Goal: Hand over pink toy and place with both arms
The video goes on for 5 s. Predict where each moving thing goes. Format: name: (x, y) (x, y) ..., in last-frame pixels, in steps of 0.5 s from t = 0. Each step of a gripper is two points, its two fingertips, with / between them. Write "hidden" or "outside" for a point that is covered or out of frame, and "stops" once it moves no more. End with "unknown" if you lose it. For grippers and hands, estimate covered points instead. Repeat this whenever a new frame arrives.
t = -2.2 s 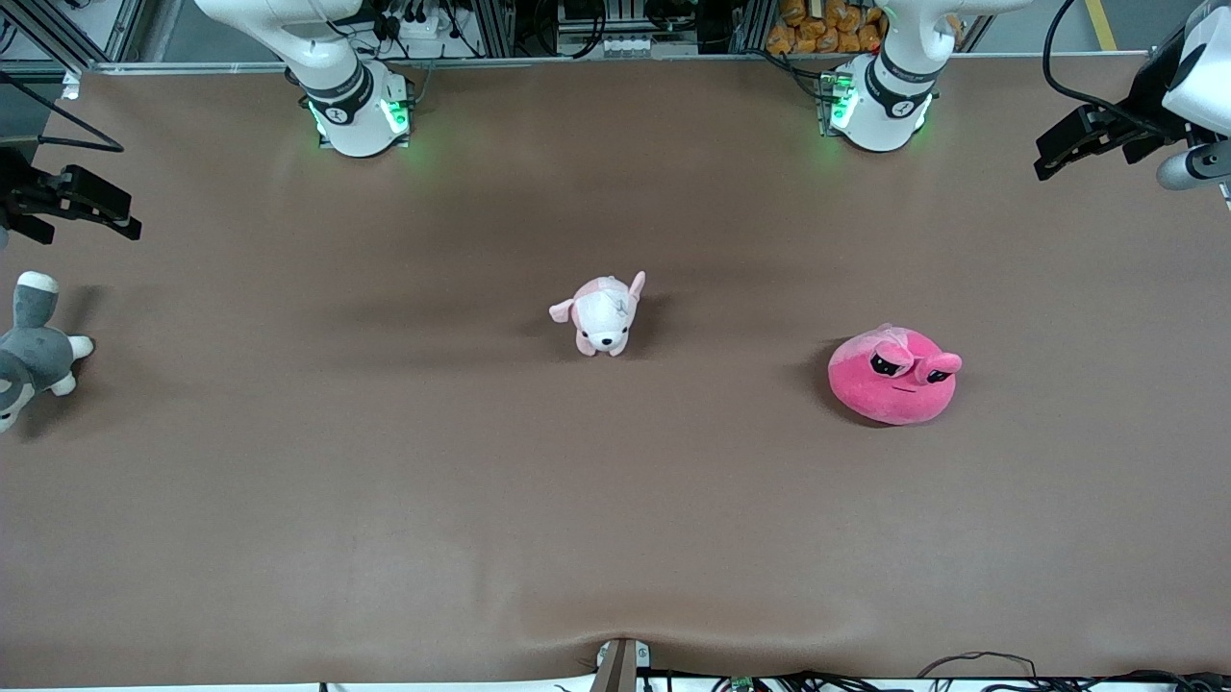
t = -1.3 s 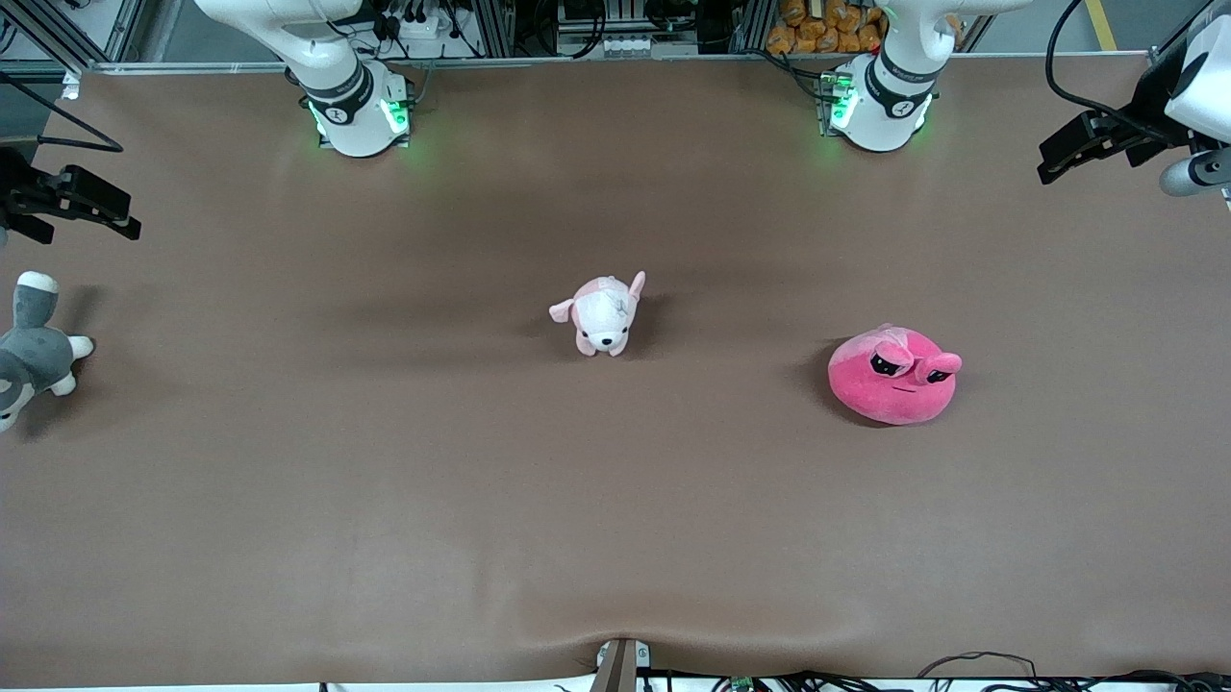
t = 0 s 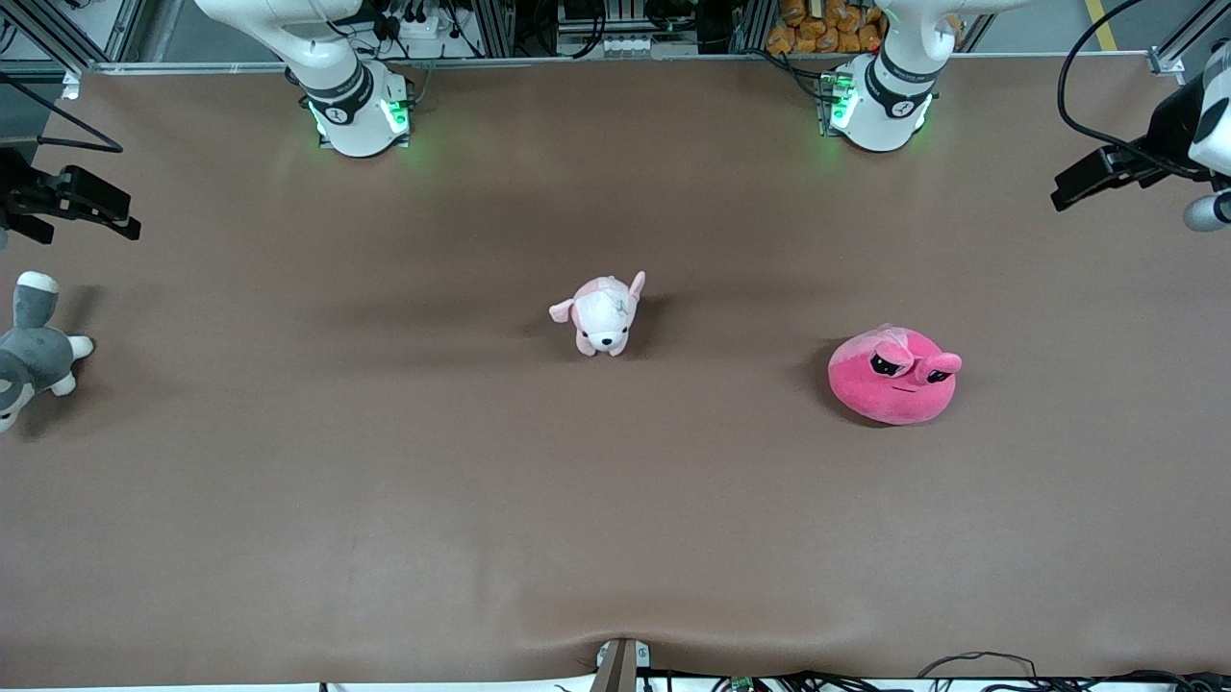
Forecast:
round bright pink plush toy: (892, 375) (892, 375) (892, 375) (892, 375) (892, 375) (892, 375) (892, 375) (892, 375) (895, 381) (870, 374) (808, 353)
robot's left gripper: (1062, 207)/(1140, 183) (1061, 246)/(1131, 214) (1053, 301)/(1100, 253) (1001, 332)/(1016, 269) (957, 350)/(957, 290) (956, 356)/(950, 299) (945, 381)/(935, 325) (932, 380)/(925, 338) (927, 370)/(924, 358) (898, 359)/(897, 351) (827, 332)/(825, 324)
robot's right gripper: (53, 235)/(134, 232) (53, 236)/(134, 232) (54, 237)/(135, 234) (63, 245)/(142, 242) (66, 249)/(145, 246) (66, 249)/(144, 246) (66, 250)/(145, 247) (66, 250)/(145, 247) (66, 250)/(145, 247) (66, 250)/(144, 247) (43, 280)/(124, 280)

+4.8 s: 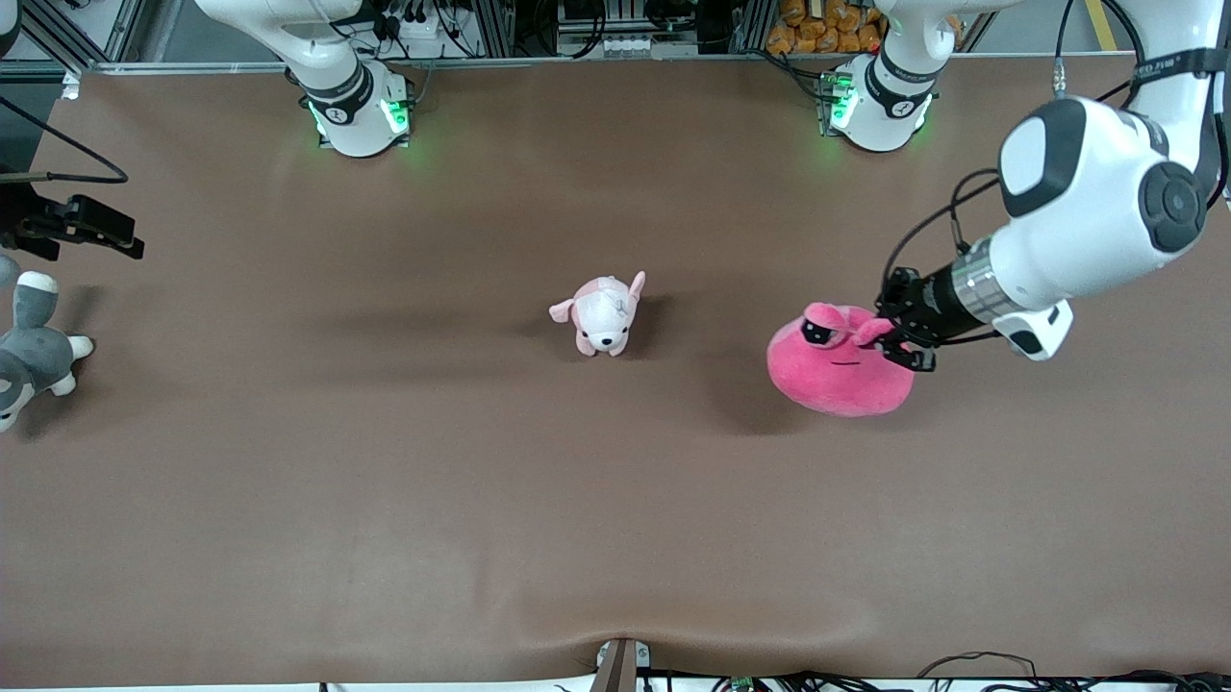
round bright pink plush toy: (841, 361) (772, 344) (728, 334) (651, 318) (611, 308) (592, 304) (584, 305) (509, 328) (381, 372) (260, 414) (263, 418)
robot's left gripper: (867, 343)/(866, 335) (802, 323)/(801, 315) (777, 314)/(775, 305) (672, 290)/(669, 281) (629, 284)/(626, 275) (587, 260)/(584, 251) (587, 265)/(584, 256) (594, 280)/(581, 239) (680, 300)/(665, 232) (809, 337)/(820, 273) (902, 342)/(945, 293)
robot's right gripper: (59, 253)/(137, 251) (52, 306)/(135, 304) (237, 270)/(287, 304) (427, 240)/(448, 303) (516, 233)/(514, 308) (580, 244)/(578, 302) (555, 274)/(555, 285) (480, 312)/(478, 319) (282, 377)/(280, 384) (219, 404)/(220, 410) (205, 388)/(210, 412)

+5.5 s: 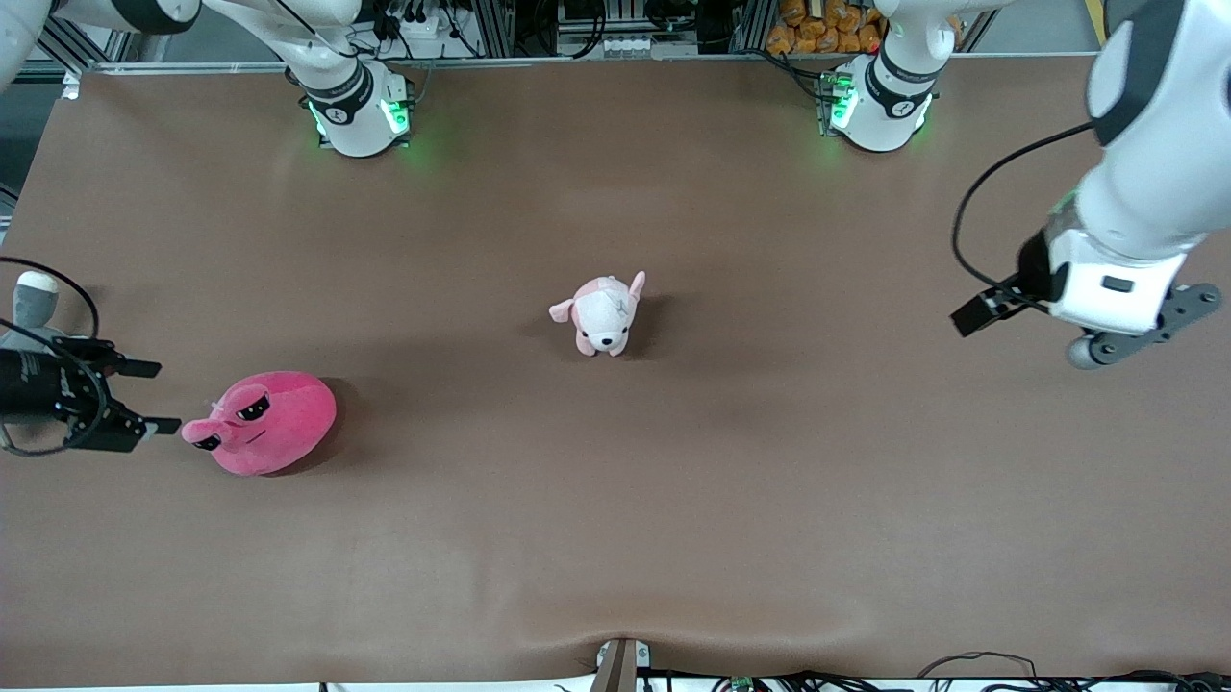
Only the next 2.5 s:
robot's left gripper: (966, 331)/(1031, 295) (1020, 295)/(1098, 268) (1036, 224)/(1115, 198) (1018, 193)/(1096, 171) (1027, 194)/(1104, 176) (1041, 211)/(1119, 193)
robot's right gripper: (158, 373)/(177, 426) (92, 328)/(166, 339) (86, 263)/(173, 257) (84, 241)/(167, 237) (62, 235)/(147, 231) (57, 236)/(142, 229)

